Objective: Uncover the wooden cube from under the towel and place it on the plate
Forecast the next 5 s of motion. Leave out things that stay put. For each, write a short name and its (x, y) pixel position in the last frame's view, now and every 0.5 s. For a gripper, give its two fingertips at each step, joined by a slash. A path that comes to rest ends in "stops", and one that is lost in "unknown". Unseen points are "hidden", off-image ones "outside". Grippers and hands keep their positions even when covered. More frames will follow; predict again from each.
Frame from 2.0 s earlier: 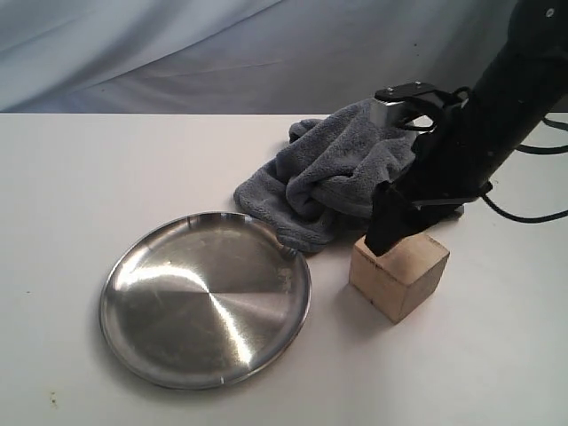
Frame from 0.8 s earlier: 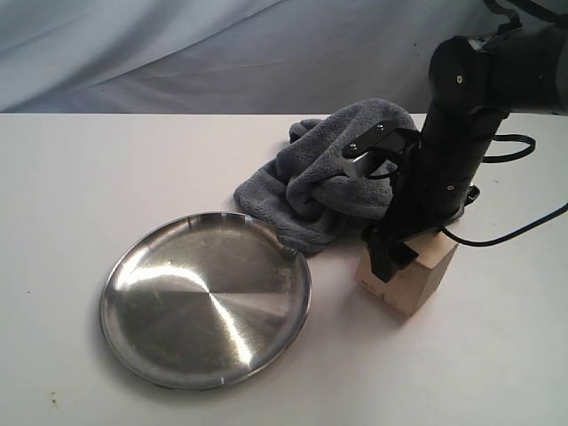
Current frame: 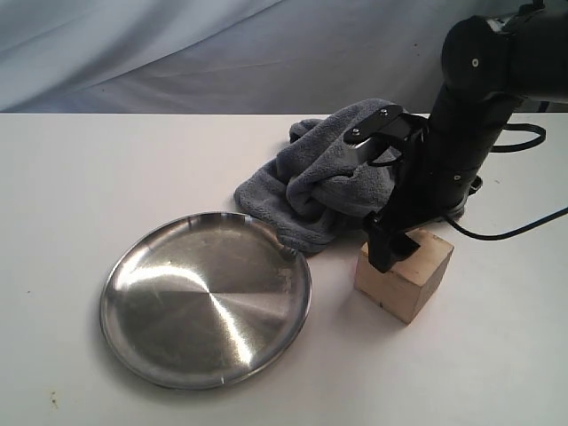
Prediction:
wooden cube: (405, 274) (405, 274) (402, 266) (397, 252) (392, 237) (306, 247) (227, 258) (230, 266) (232, 274) (233, 281) (233, 281)
robot's right gripper: (379, 264)/(428, 218) (383, 260)/(429, 211) (382, 279)/(426, 230) (385, 297)/(418, 260) (376, 275)/(412, 239) (232, 212)/(273, 166) (214, 290)/(244, 241) (219, 305)/(248, 257) (225, 316)/(261, 260) (204, 303)/(239, 230) (208, 193)/(234, 147)

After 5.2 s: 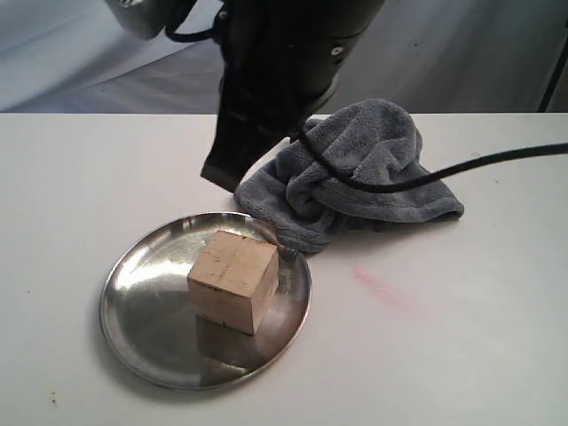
robot's right gripper: (249, 139)/(250, 138) (556, 121)/(556, 121) outside outside (502, 367)/(502, 367) (525, 327)/(525, 327) outside outside outside outside outside

